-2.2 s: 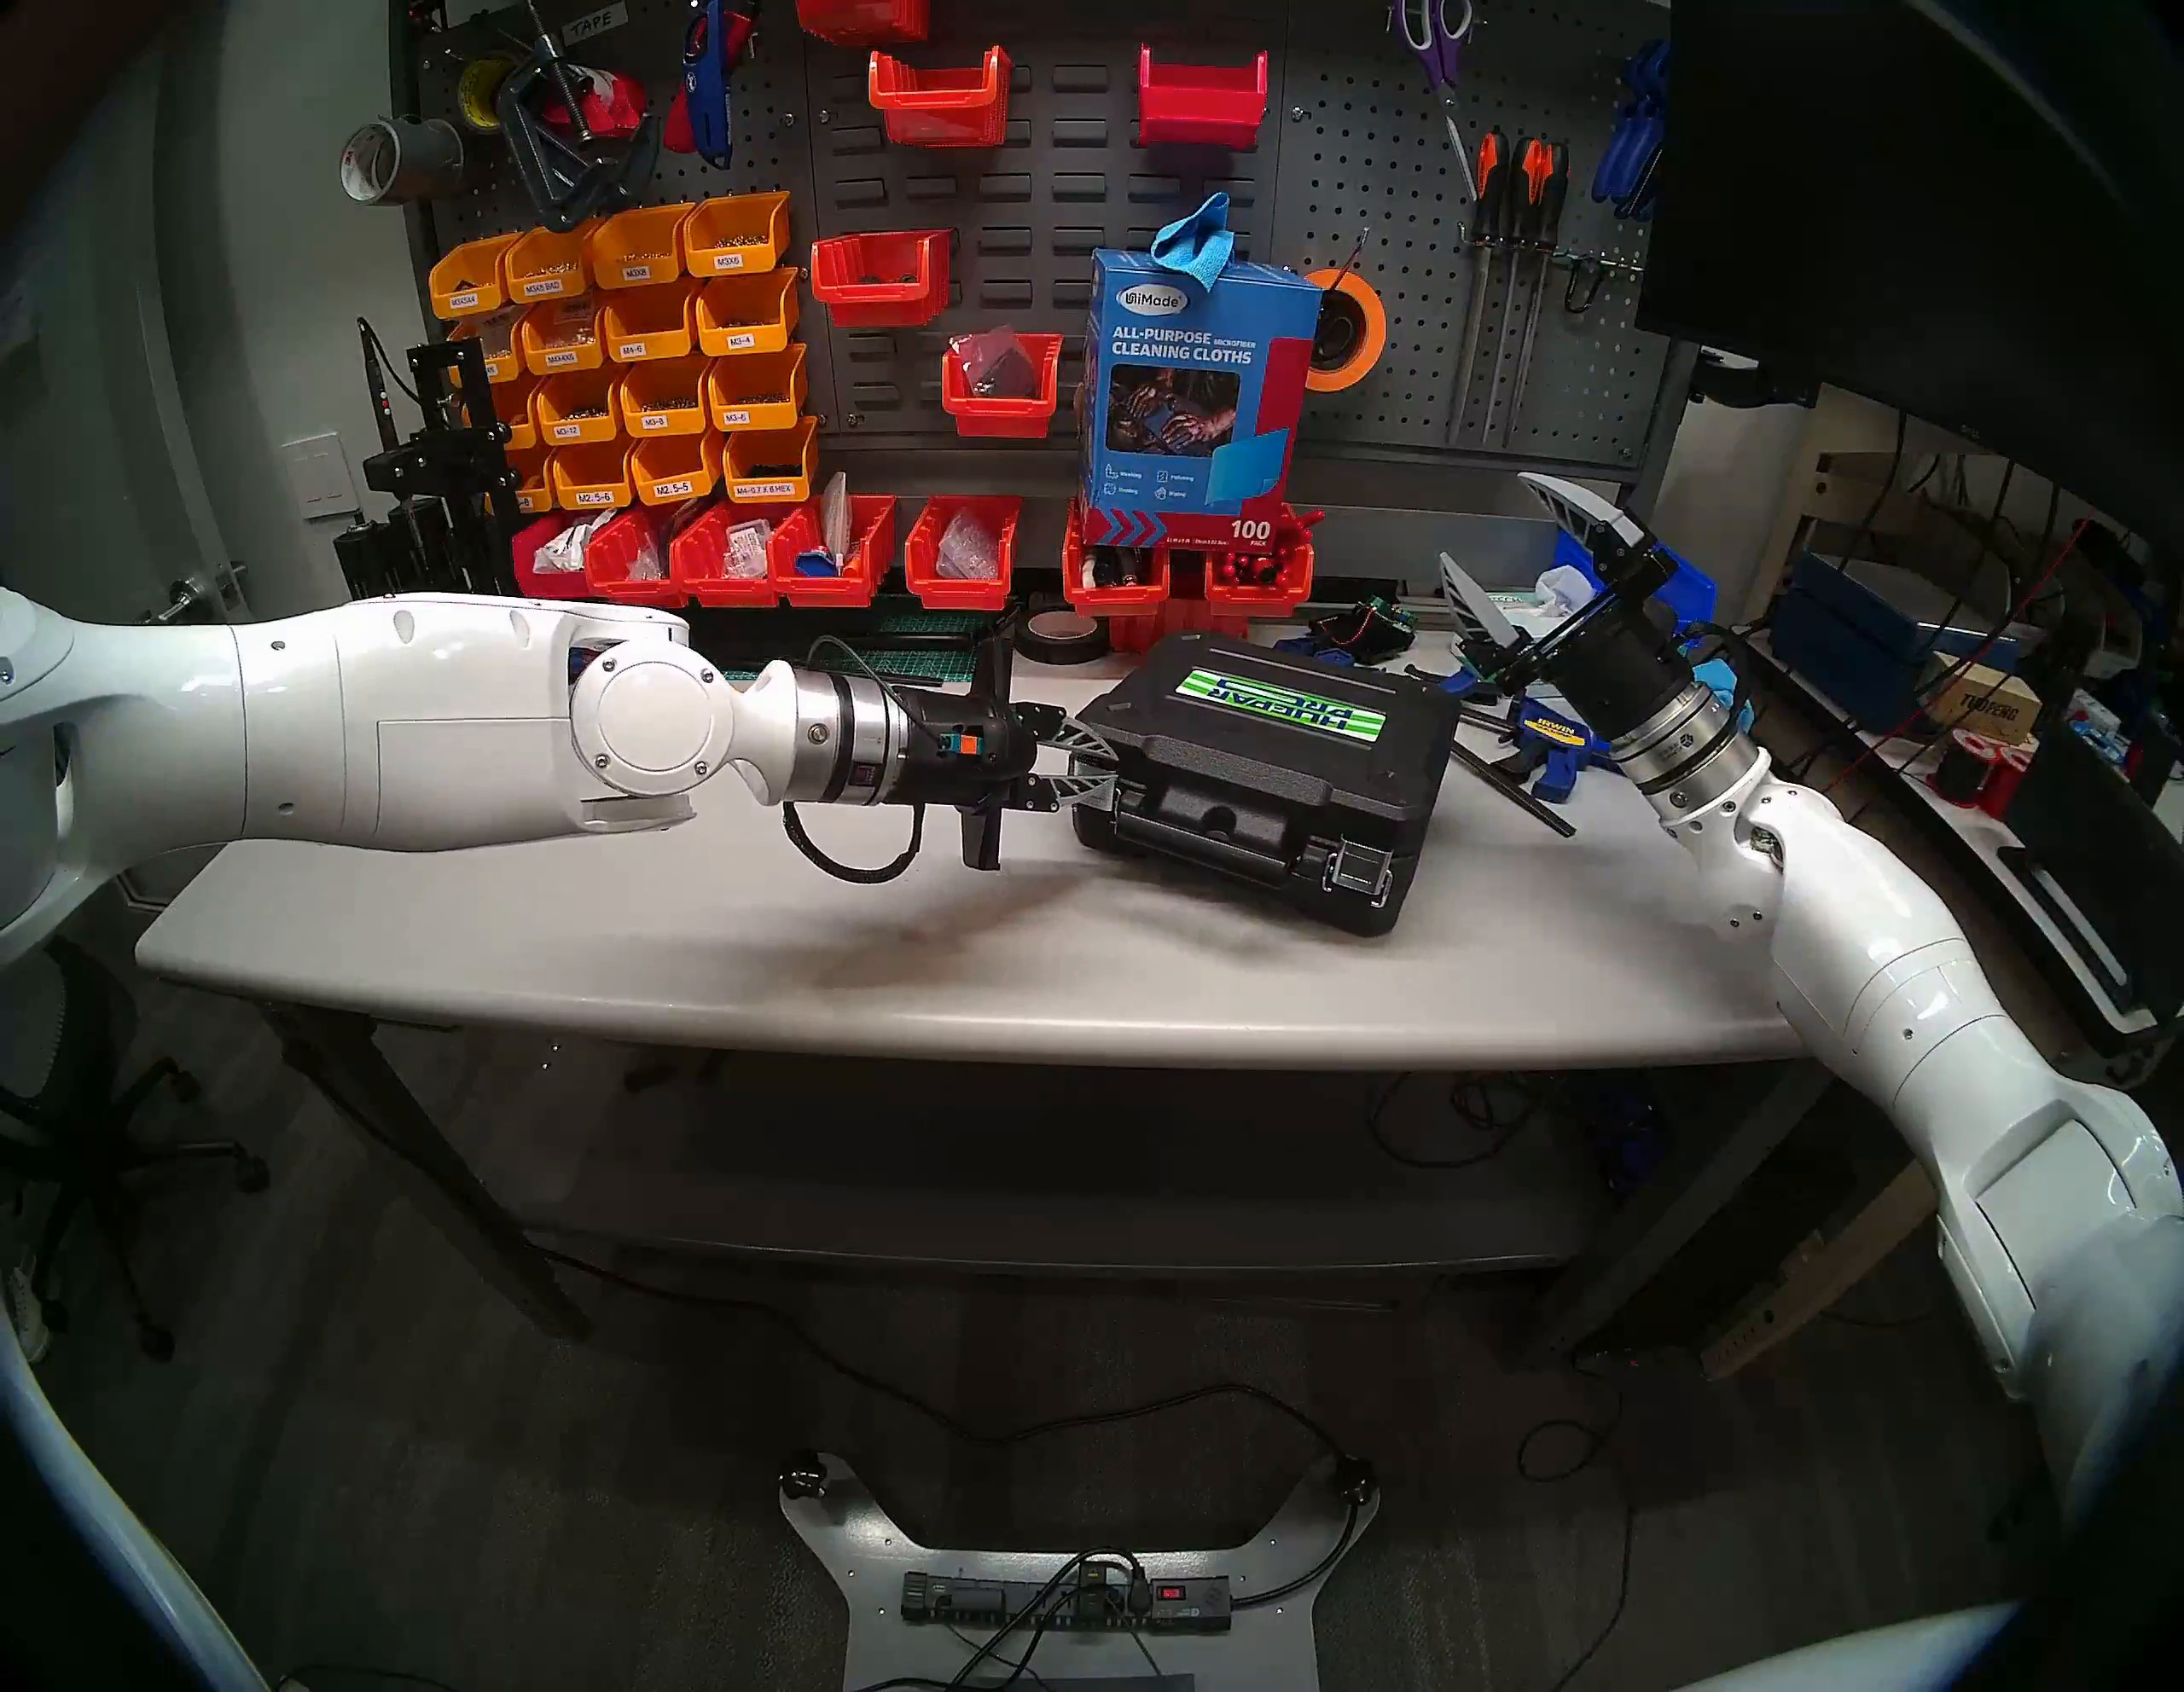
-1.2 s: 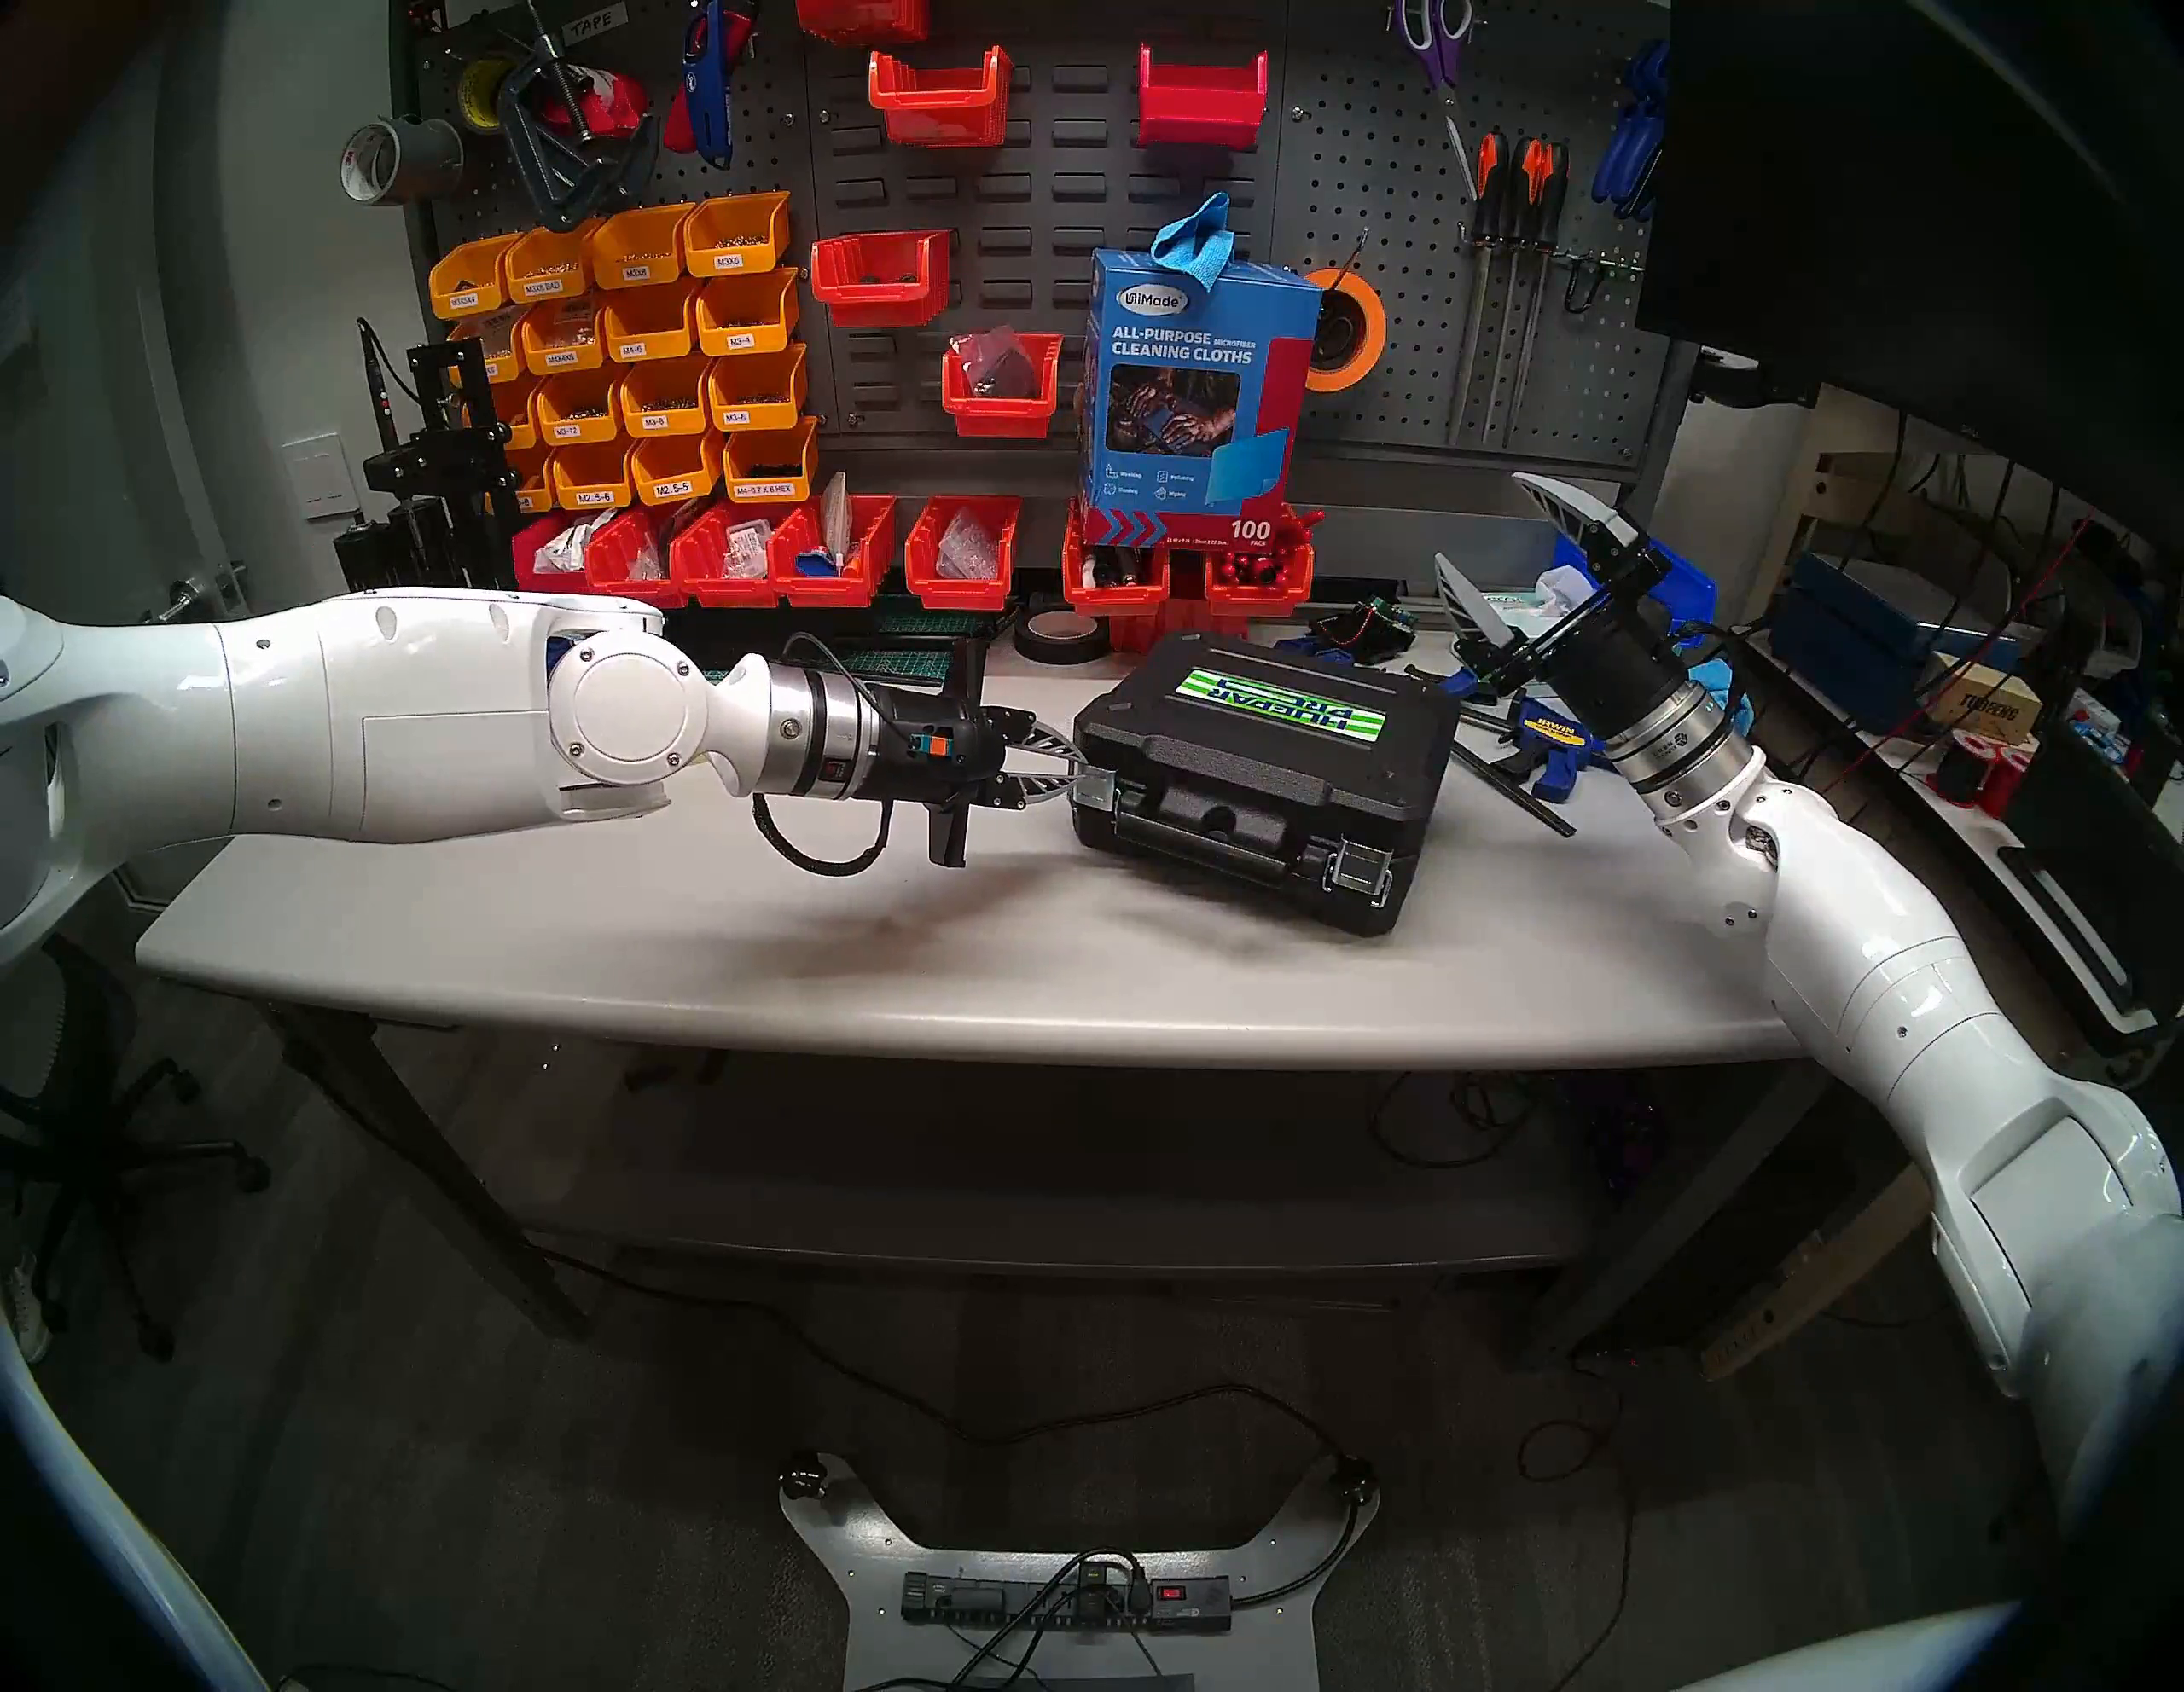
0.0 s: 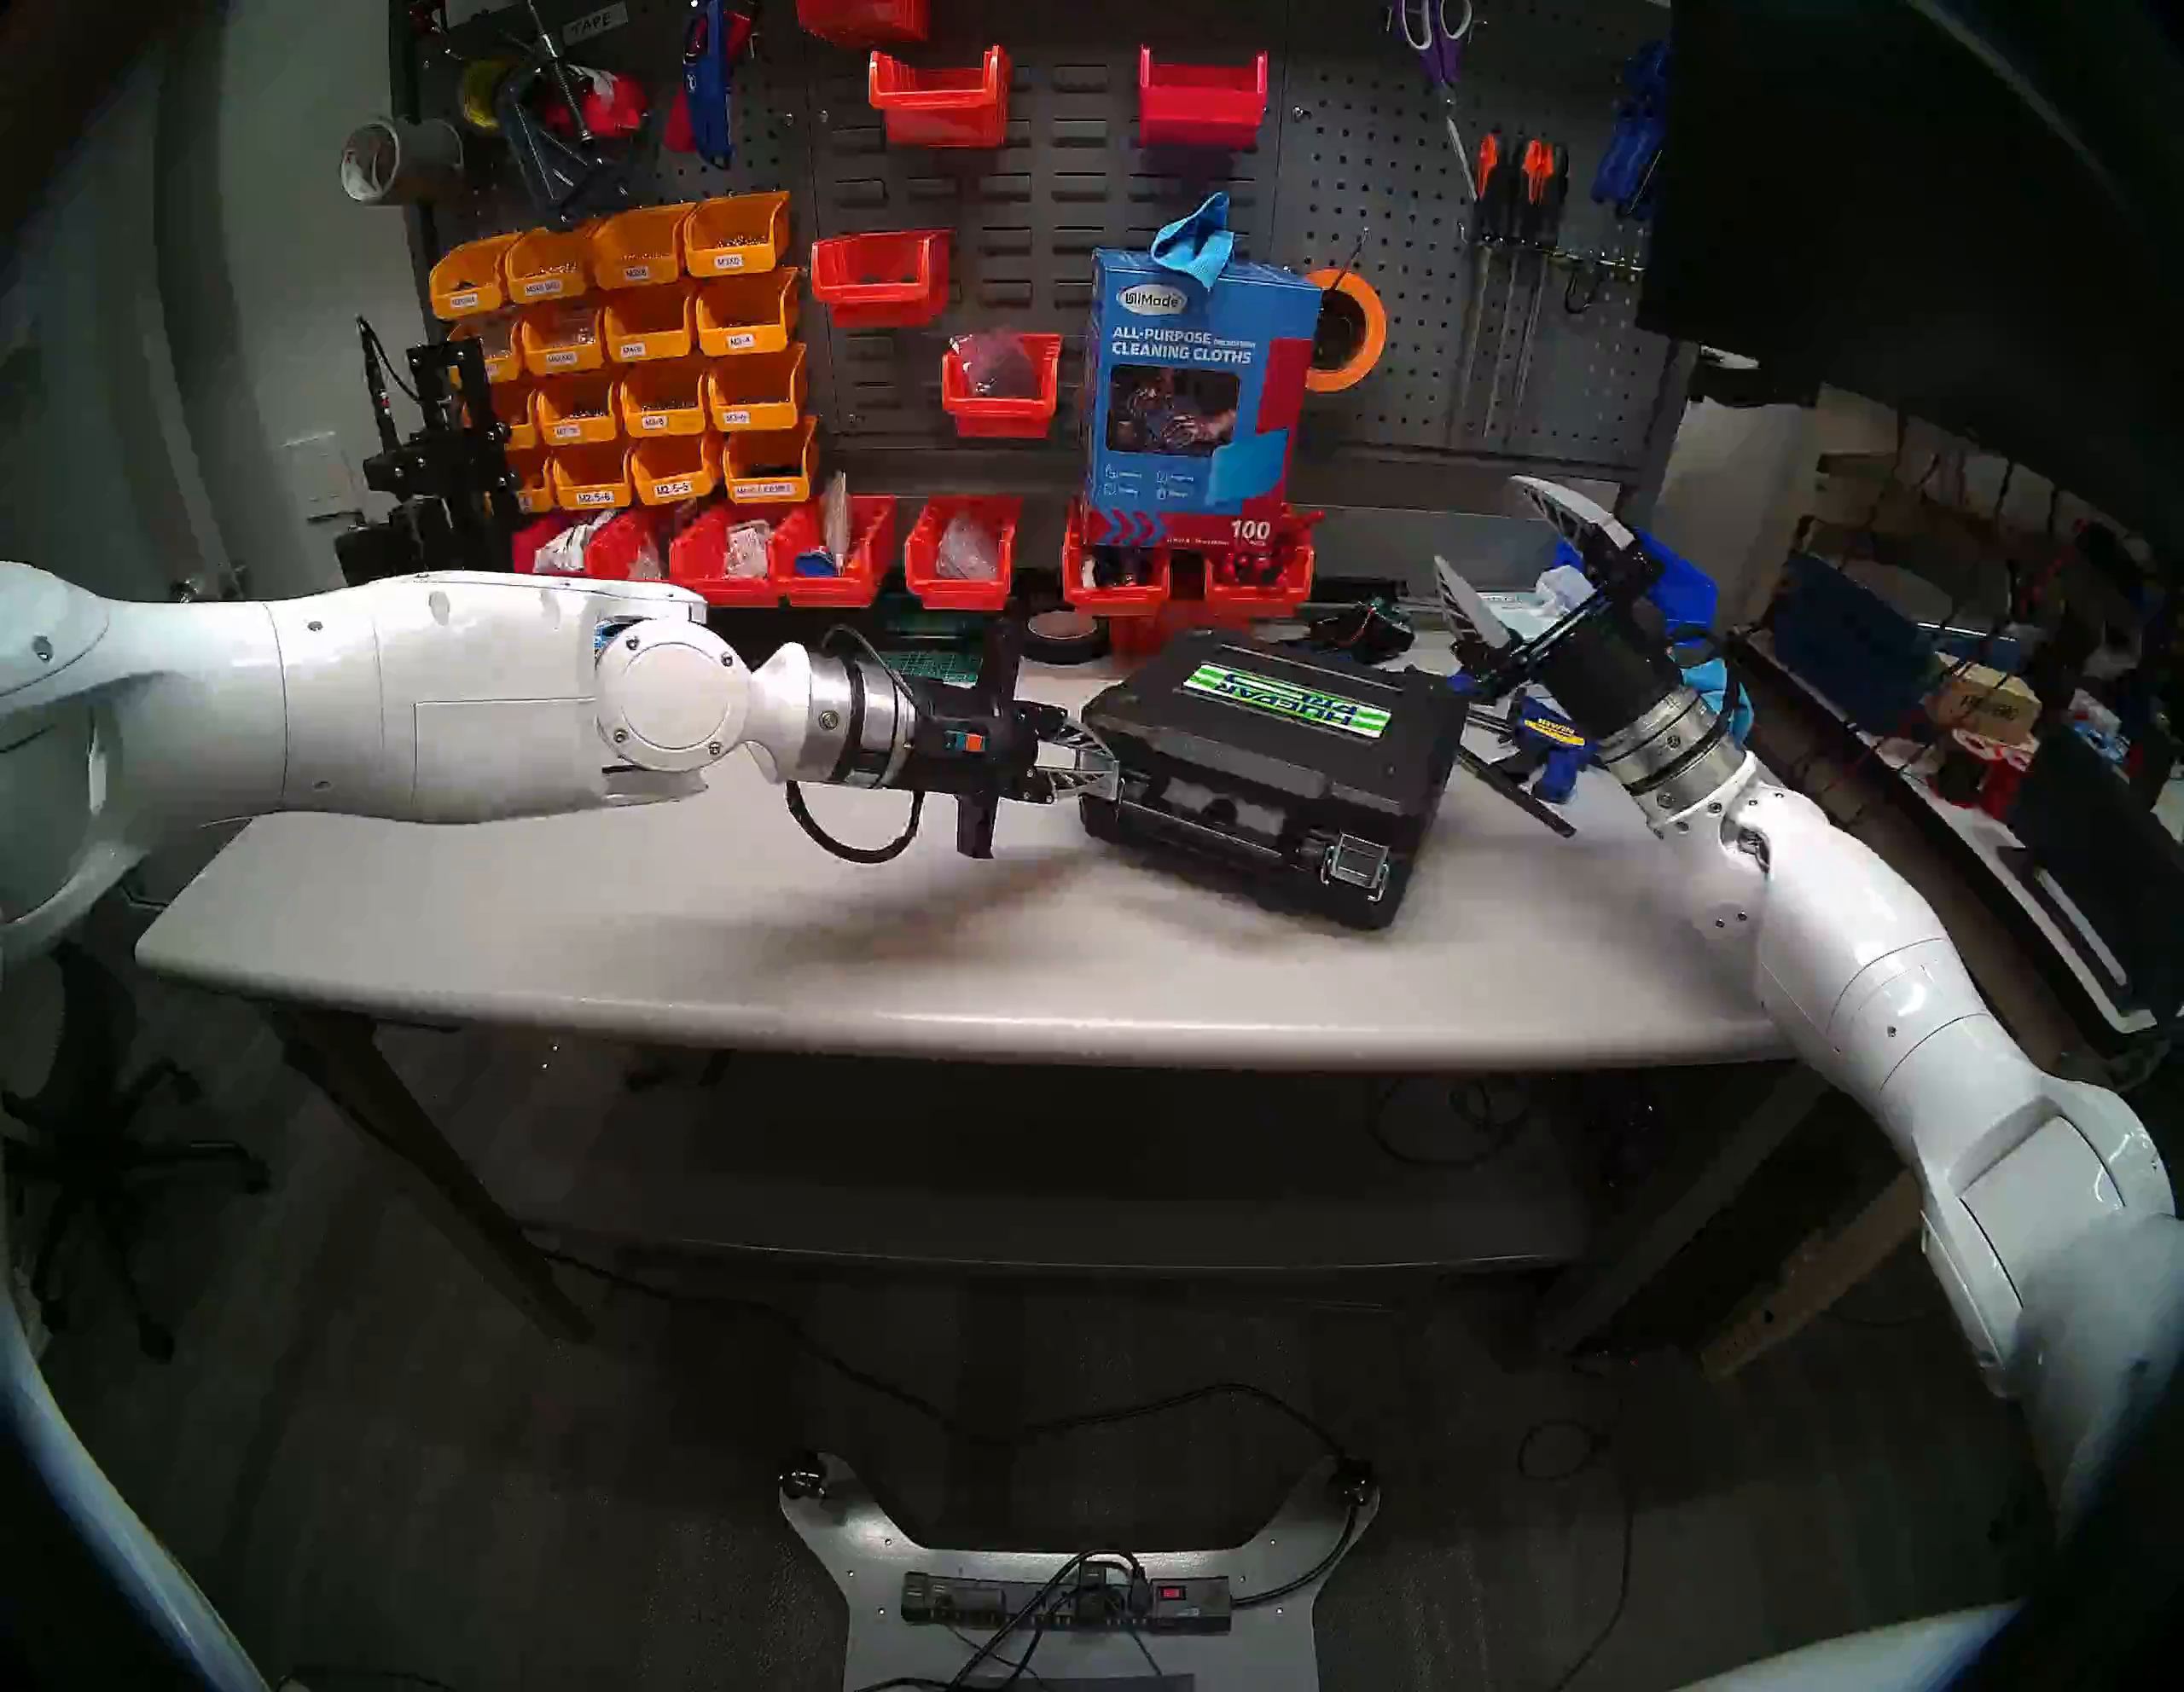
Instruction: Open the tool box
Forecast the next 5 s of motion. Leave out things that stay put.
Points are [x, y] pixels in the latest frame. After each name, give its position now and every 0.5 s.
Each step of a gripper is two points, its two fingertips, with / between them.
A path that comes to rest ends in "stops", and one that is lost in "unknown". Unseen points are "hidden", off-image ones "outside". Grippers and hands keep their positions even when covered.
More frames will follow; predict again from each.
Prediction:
robot's left gripper: [1070, 734]/[1064, 764] [1064, 706]/[1058, 736] [1063, 702]/[1055, 740] [1055, 750]/[1045, 787] [1060, 738]/[1055, 766] [1059, 696]/[1047, 802] [964, 578]/[995, 692] [751, 523]/[825, 596] [717, 530]/[801, 592] stops
robot's right gripper: [1482, 596]/[1562, 526] [1487, 596]/[1567, 526] [1488, 598]/[1568, 528] [1495, 596]/[1574, 527] [1496, 609]/[1573, 541] [1470, 609]/[1544, 539] [1477, 592]/[1554, 522] [1498, 587]/[1580, 516] [1531, 552]/[1620, 482] [1539, 550]/[1625, 464] [1550, 556]/[1647, 458]

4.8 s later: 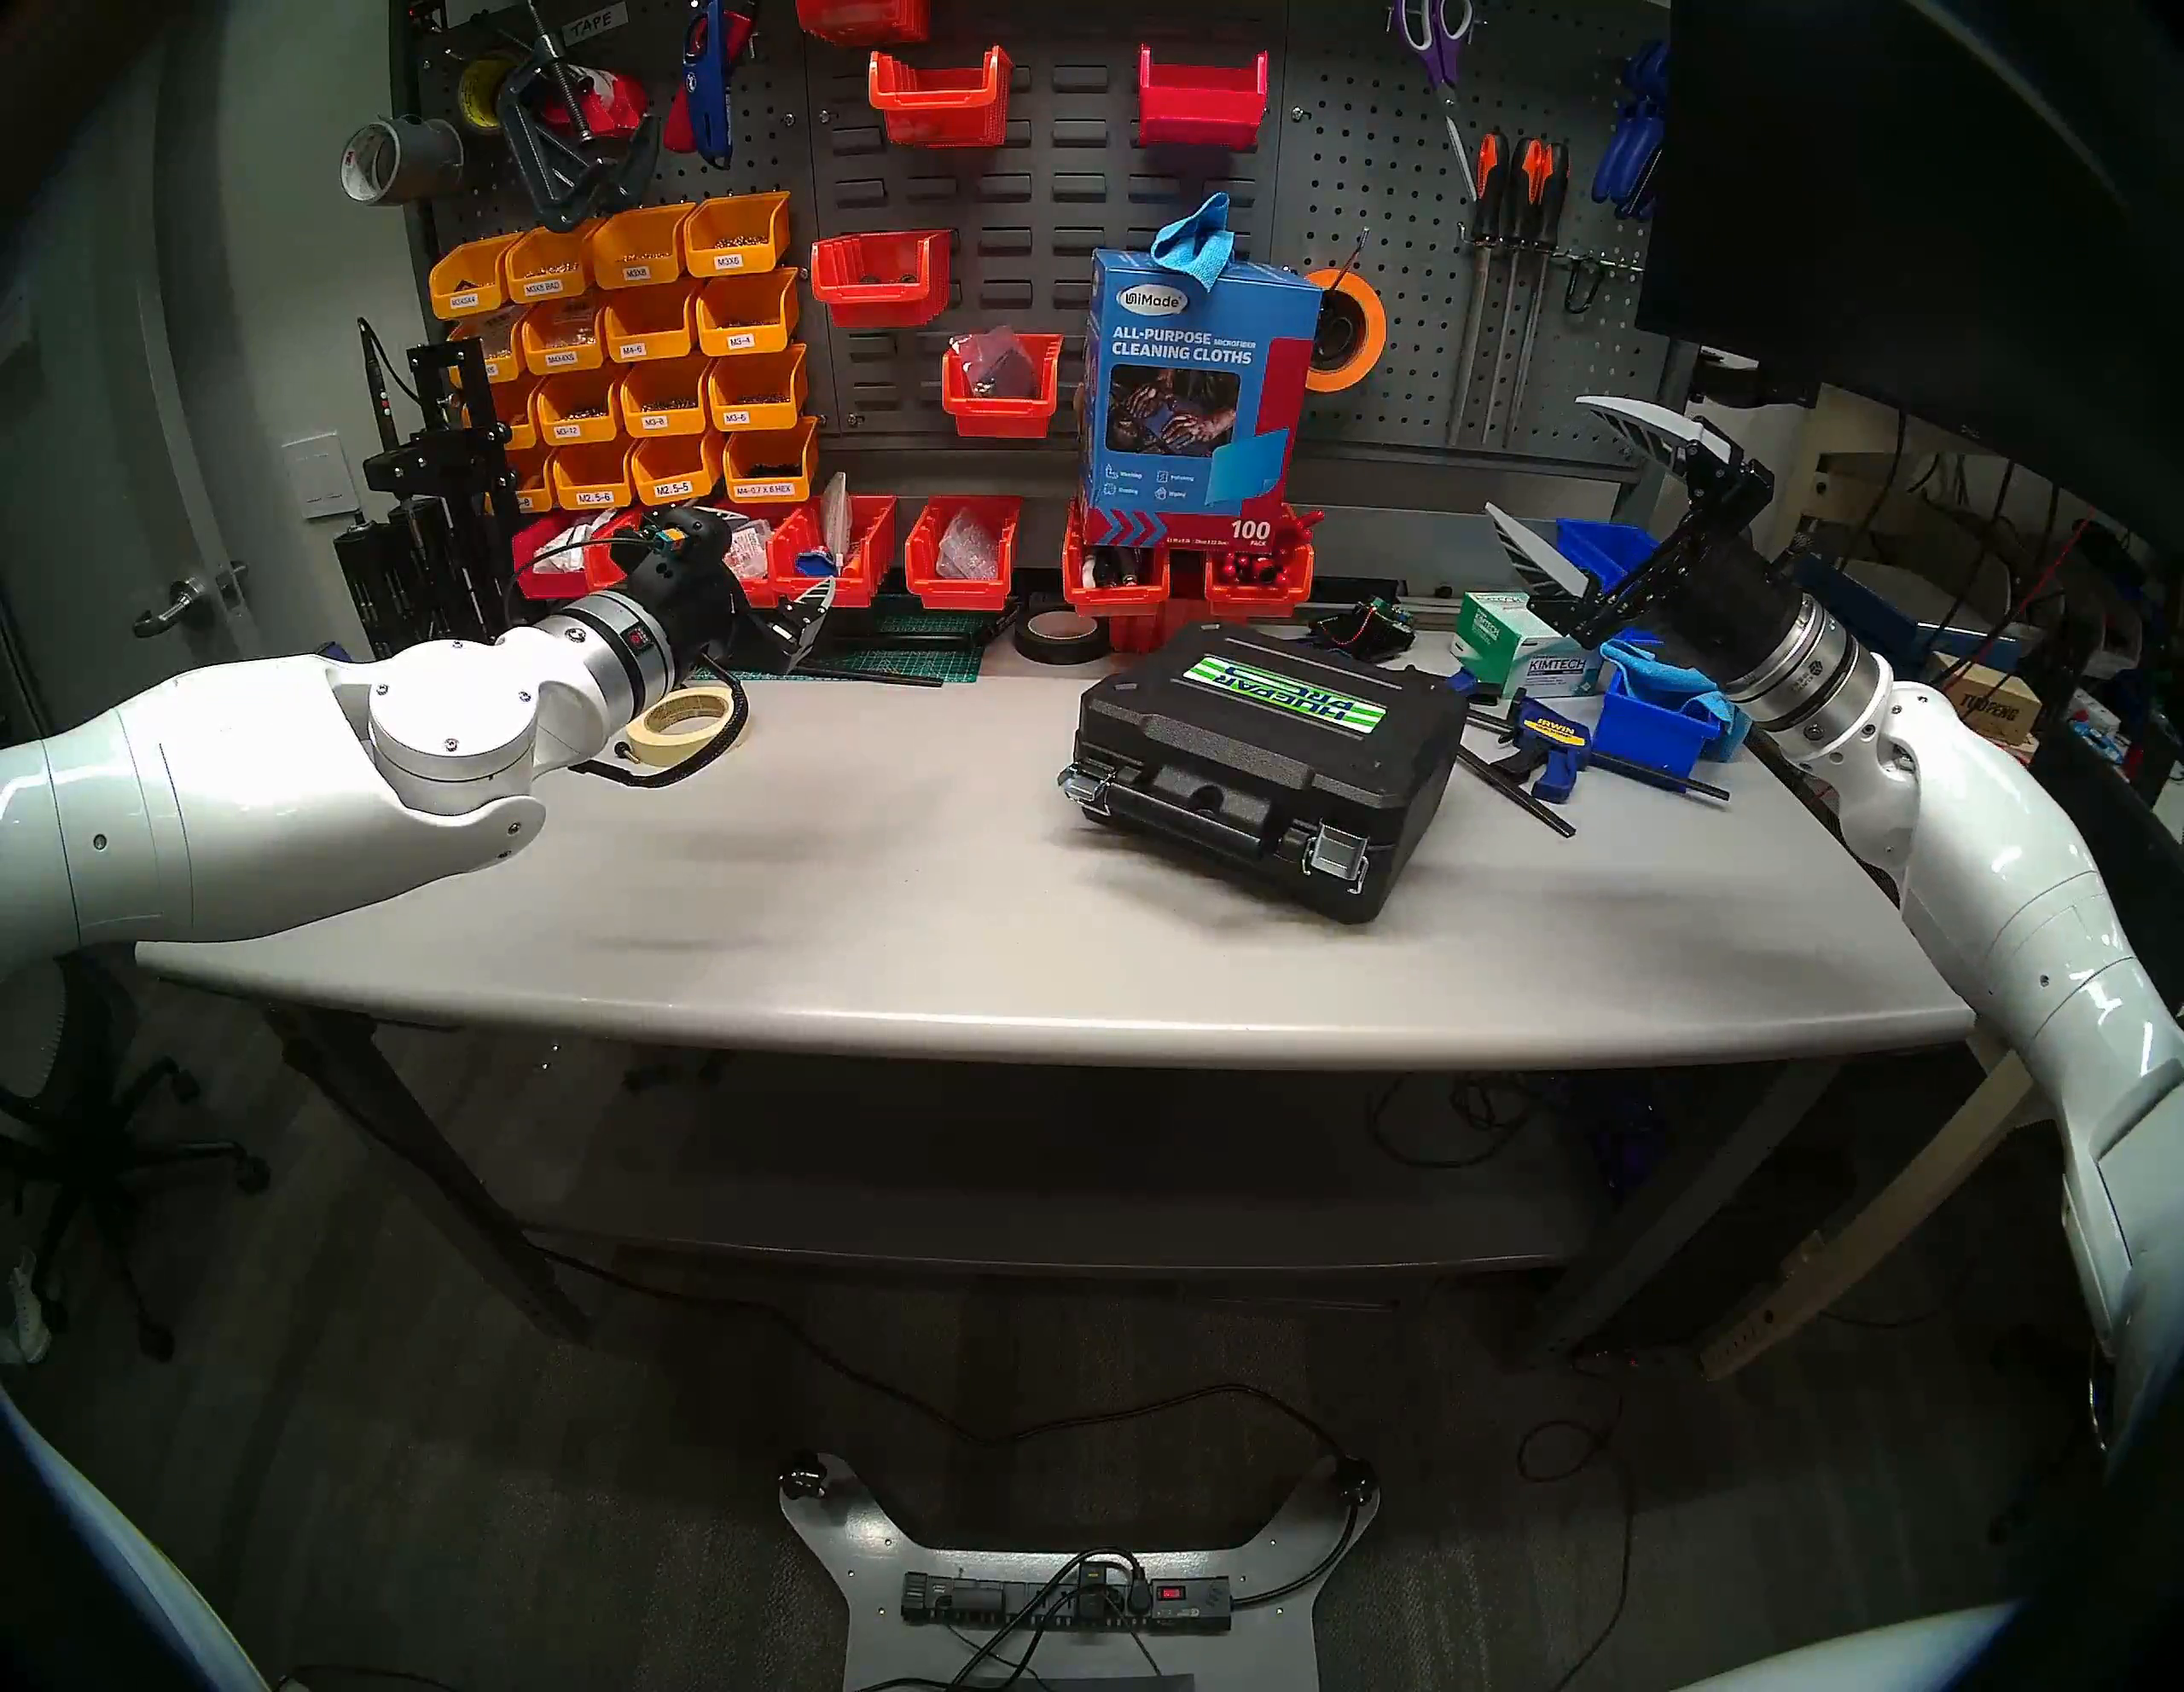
robot's right gripper: [1553, 543]/[1648, 449] [1524, 629]/[1615, 526] [1511, 752]/[1572, 654] [1513, 796]/[1545, 717] [1489, 802]/[1504, 740] [1459, 785]/[1466, 736] [1451, 769]/[1452, 728] [1441, 774]/[1435, 740] [1423, 776]/[1414, 747] [1419, 817]/[1405, 797] [1428, 838]/[1409, 824]

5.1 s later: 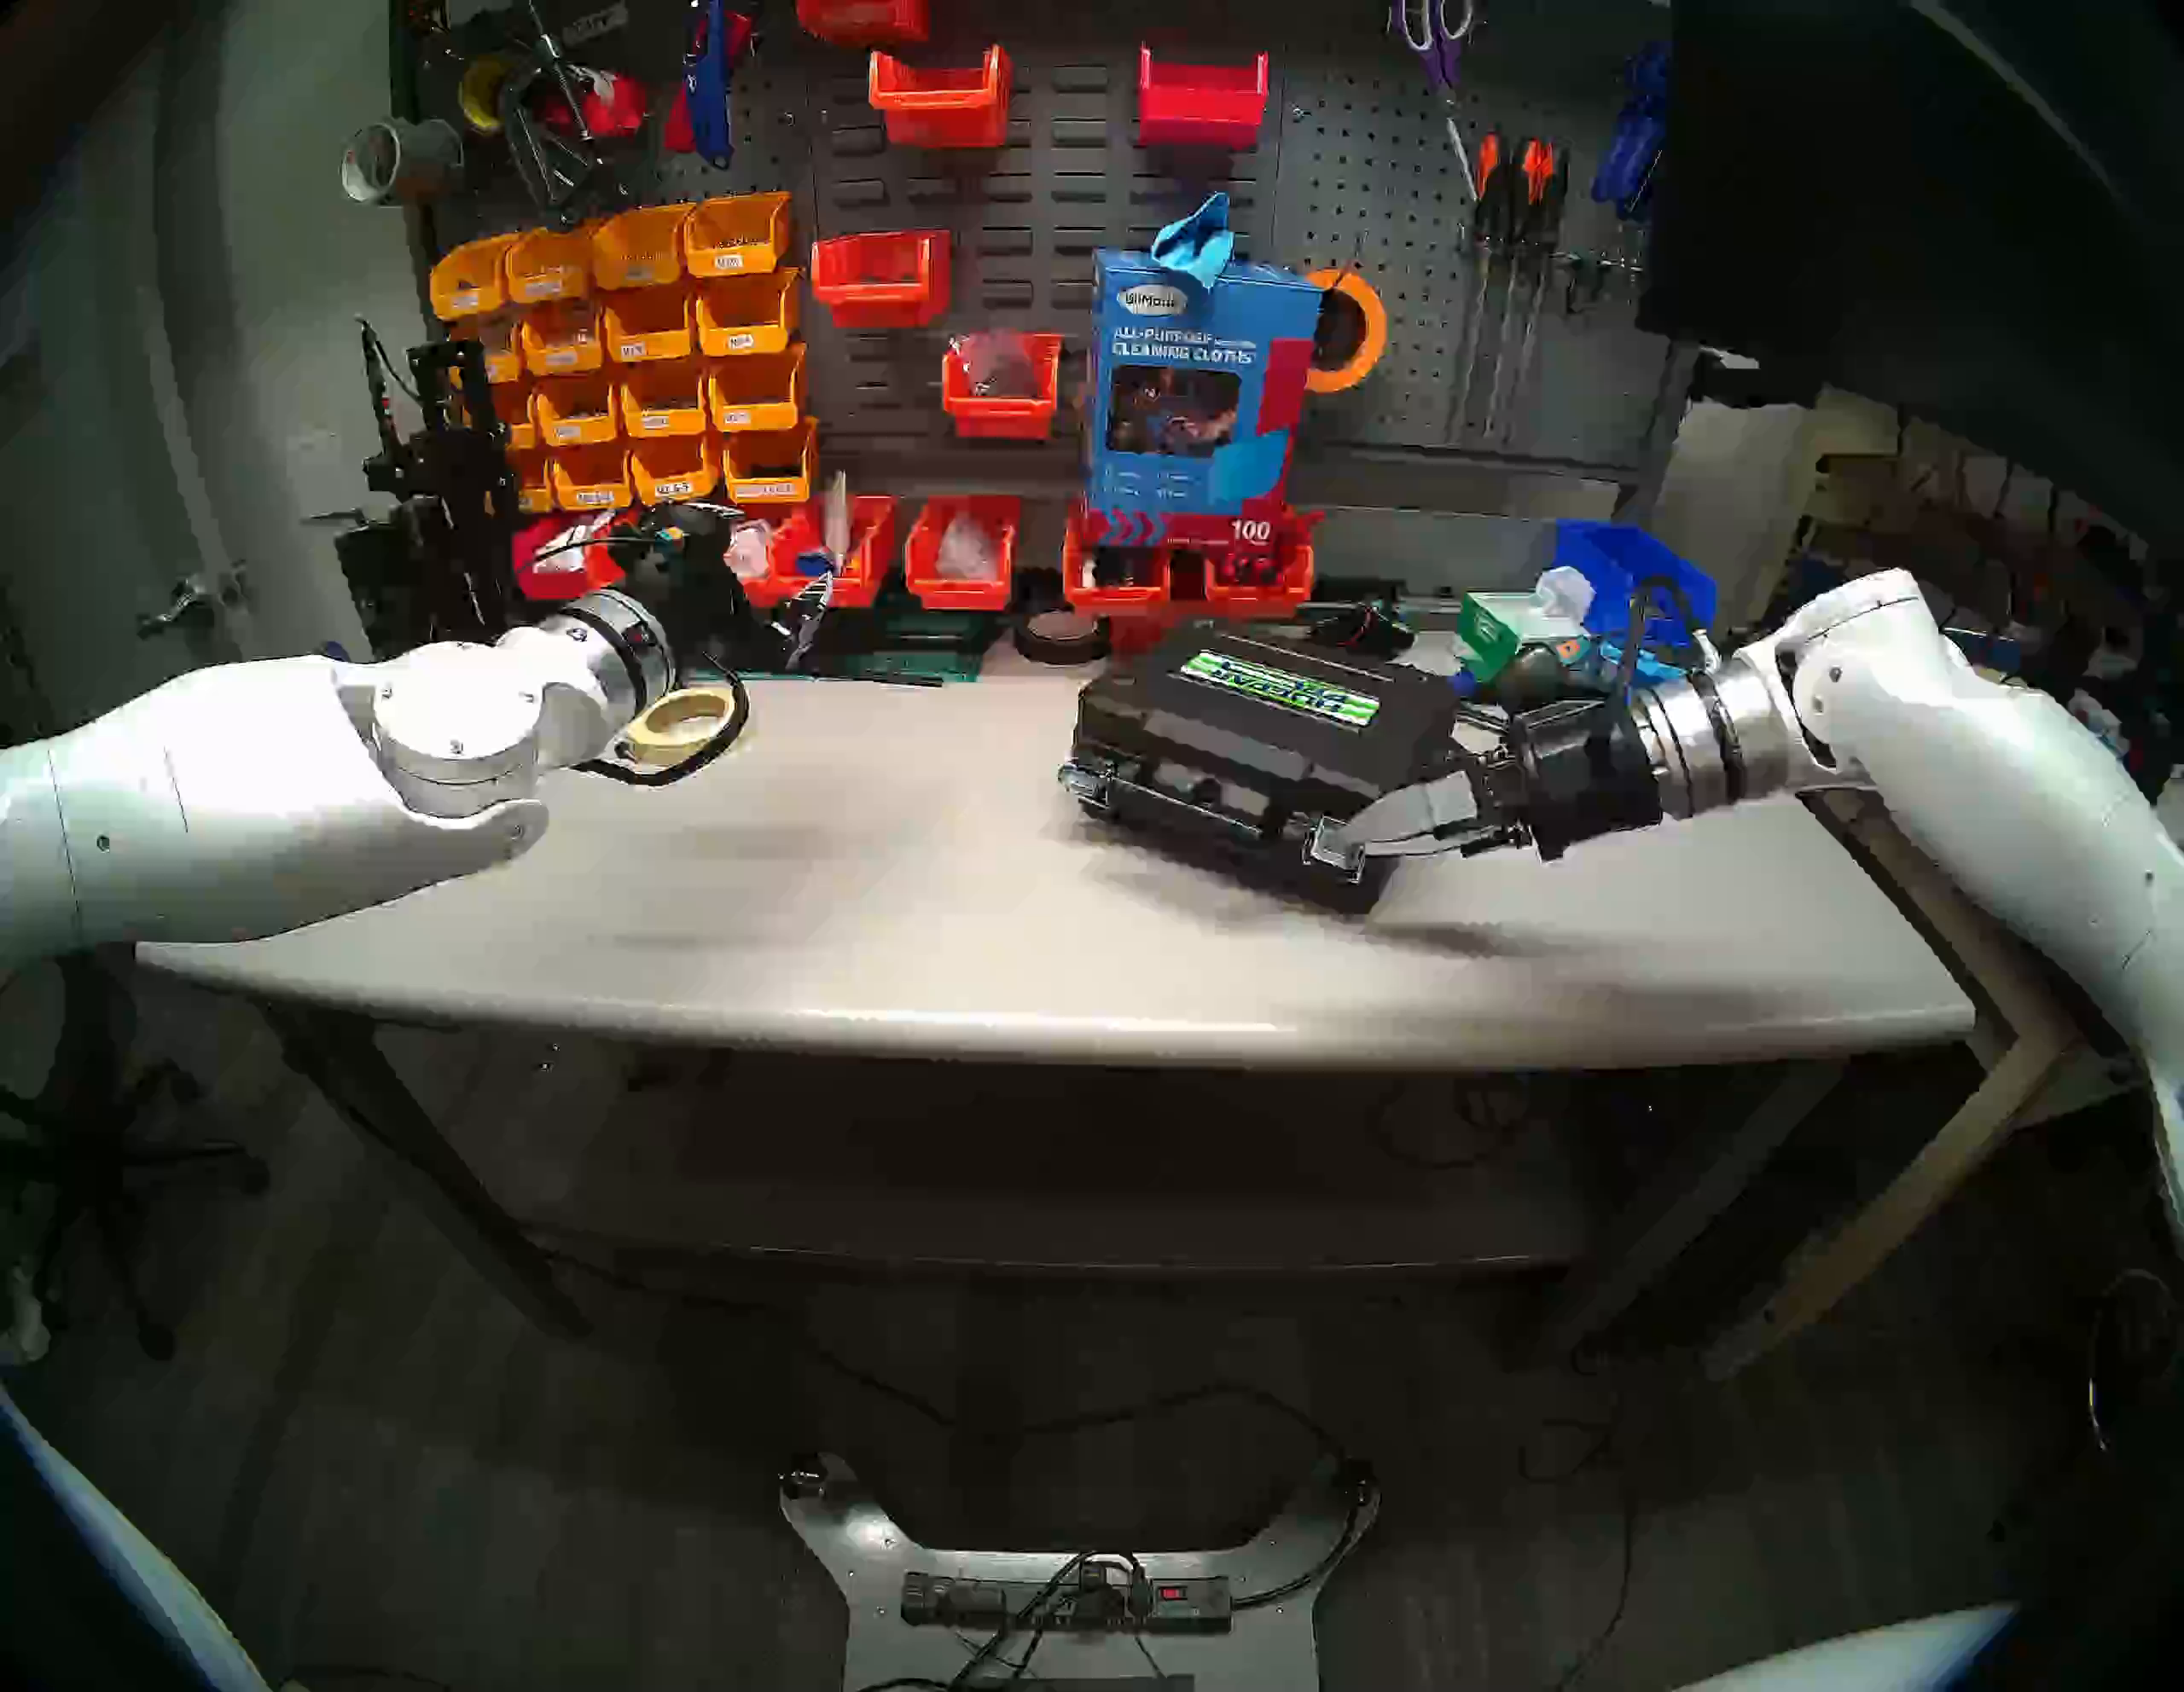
robot's right gripper: [1430, 830]/[1411, 816] [1453, 737]/[1436, 715] [1459, 680]/[1443, 653] [1455, 648]/[1445, 607] [1433, 627]/[1423, 585] [1428, 666]/[1410, 638] [1427, 749]/[1400, 742] [1438, 731]/[1406, 738] [1433, 703]/[1399, 725] [1411, 710]/[1377, 747] [1402, 770]/[1370, 820]

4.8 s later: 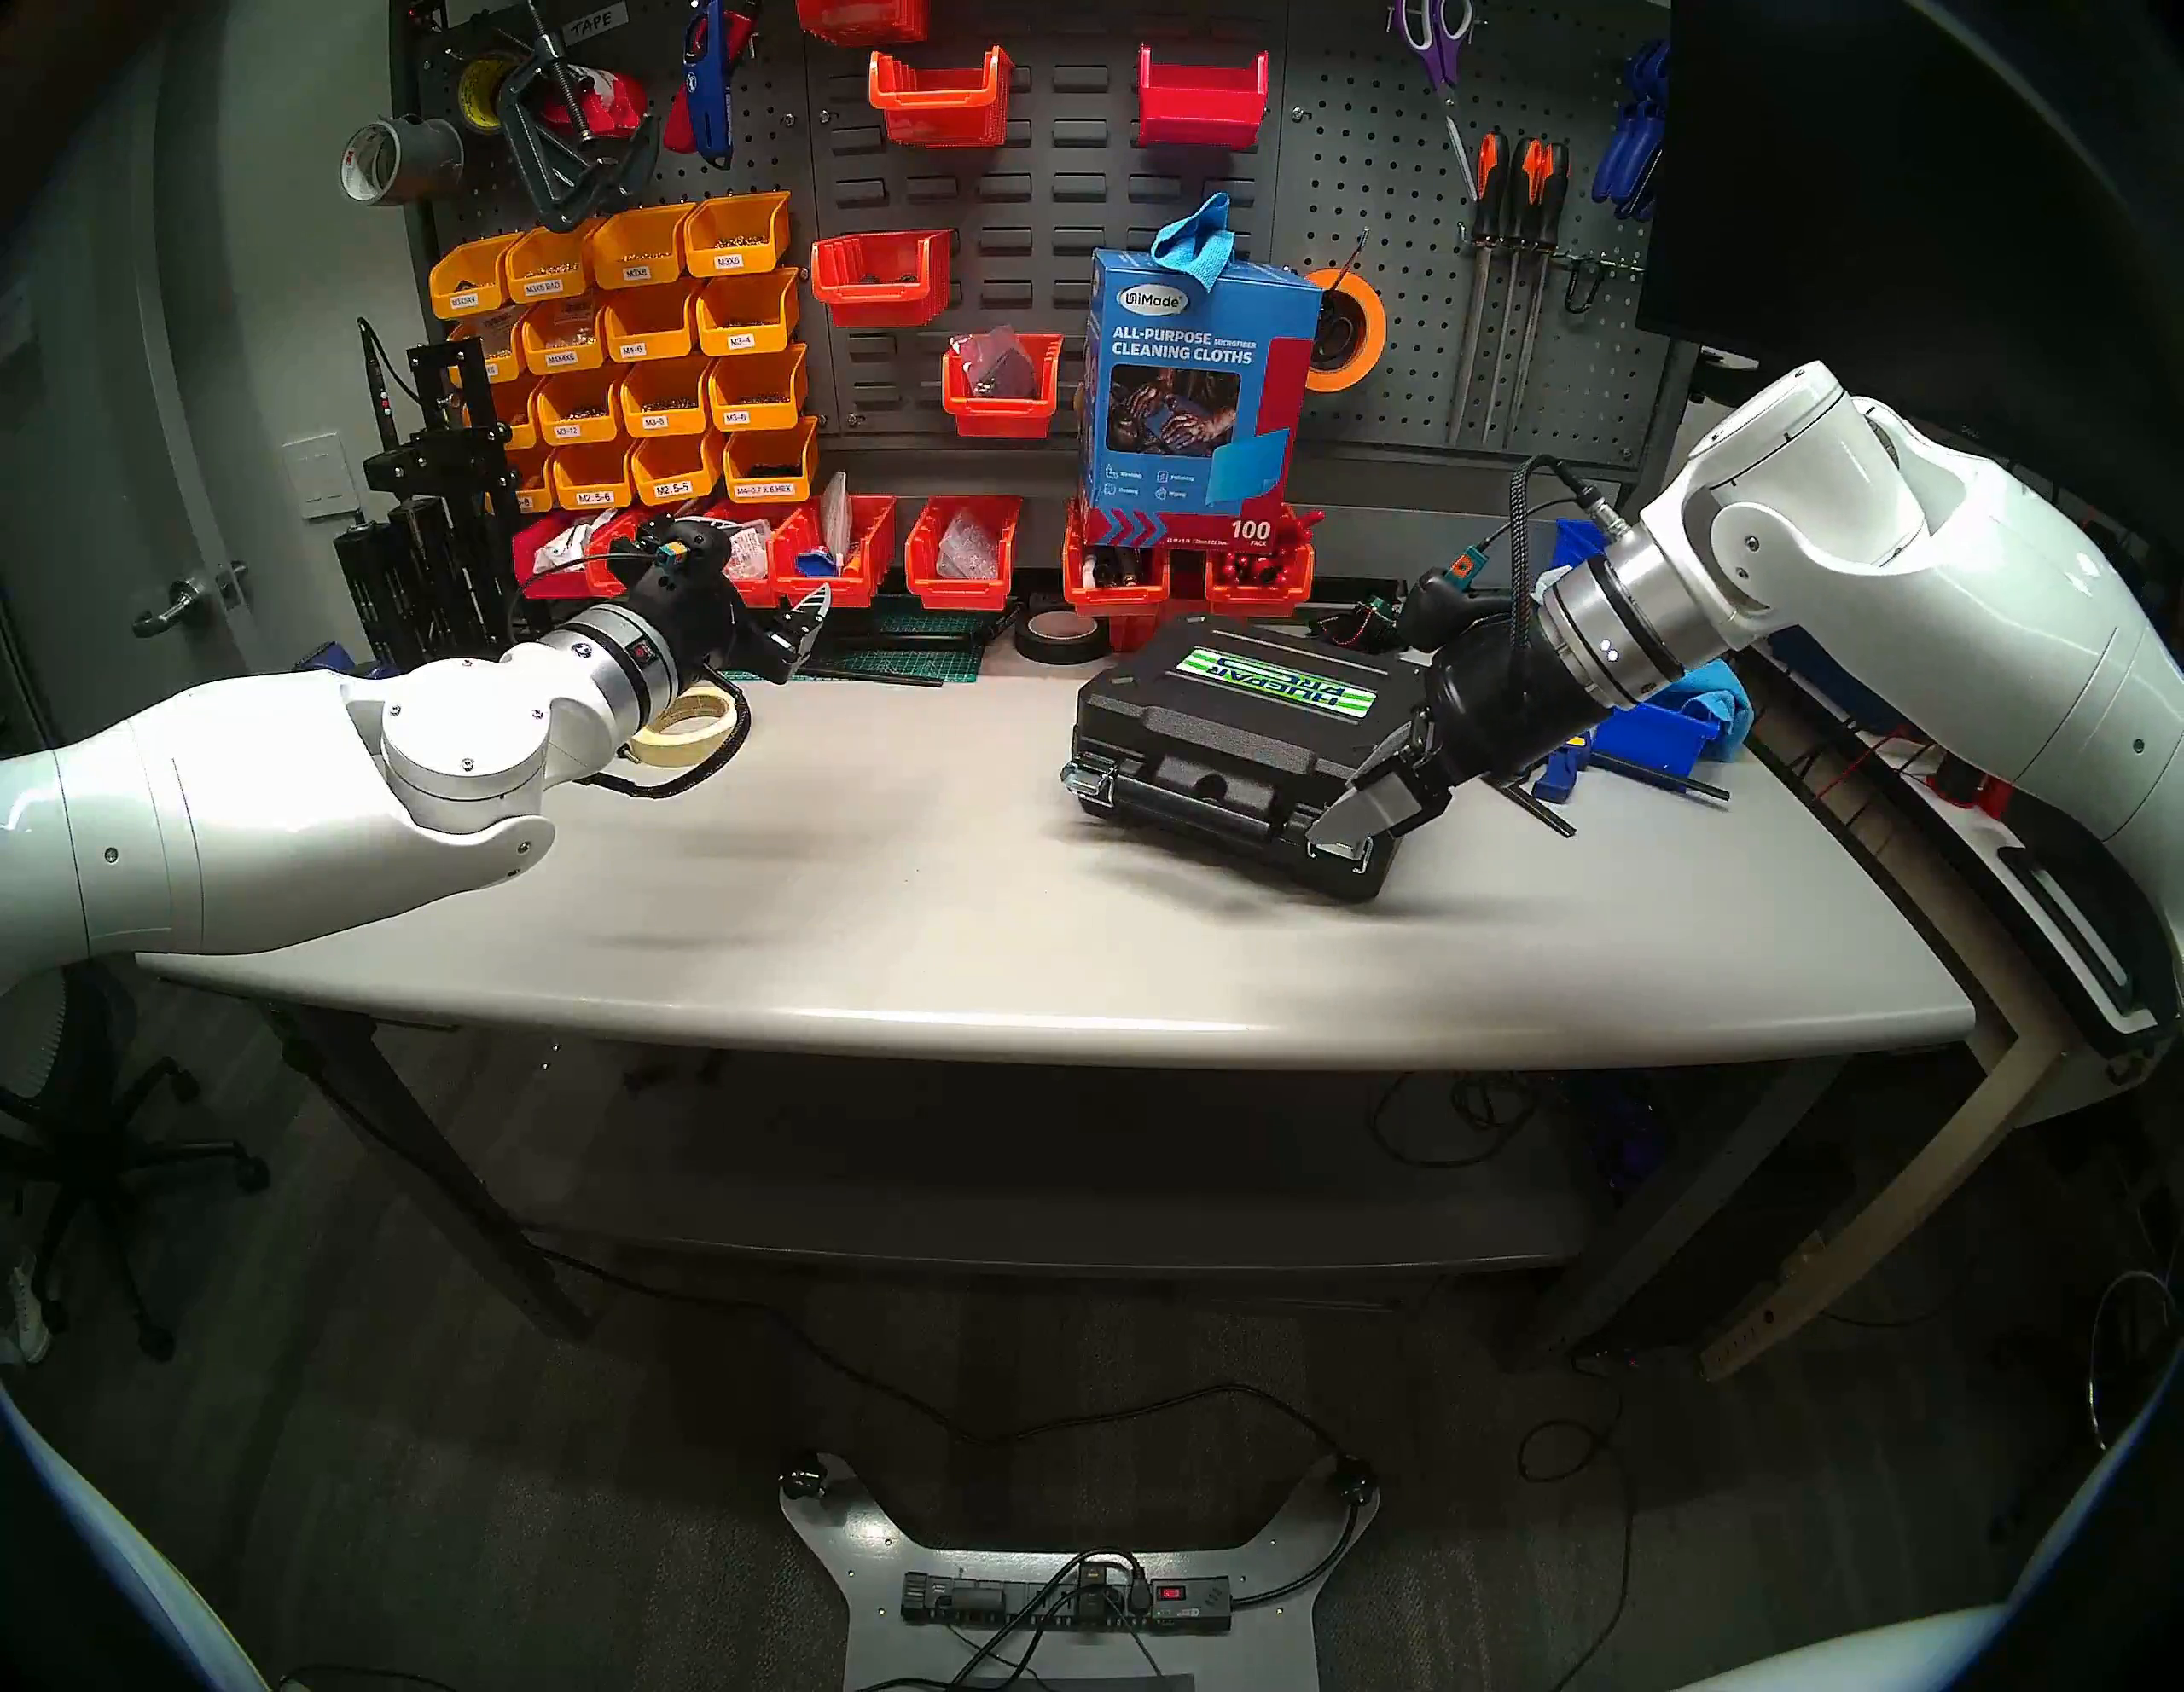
robot's left gripper: [708, 533]/[795, 594] [708, 533]/[795, 593] [708, 533]/[795, 593] [708, 533]/[795, 593] [708, 532]/[796, 592] [708, 531]/[796, 591] [708, 531]/[796, 591] [708, 530]/[796, 591] [726, 515]/[812, 579] [876, 445]/[953, 539] [1046, 518]/[1094, 642]
robot's right gripper: [1401, 758]/[1368, 803] [1409, 786]/[1378, 842] [1411, 795]/[1383, 861] [1406, 869]/[1385, 945] [1425, 961]/[1410, 1043] [1453, 929]/[1435, 1009] [1516, 818]/[1487, 890] [1597, 651]/[1553, 709] [1597, 584]/[1549, 618] [1584, 574]/[1536, 597] [1573, 574]/[1526, 589]

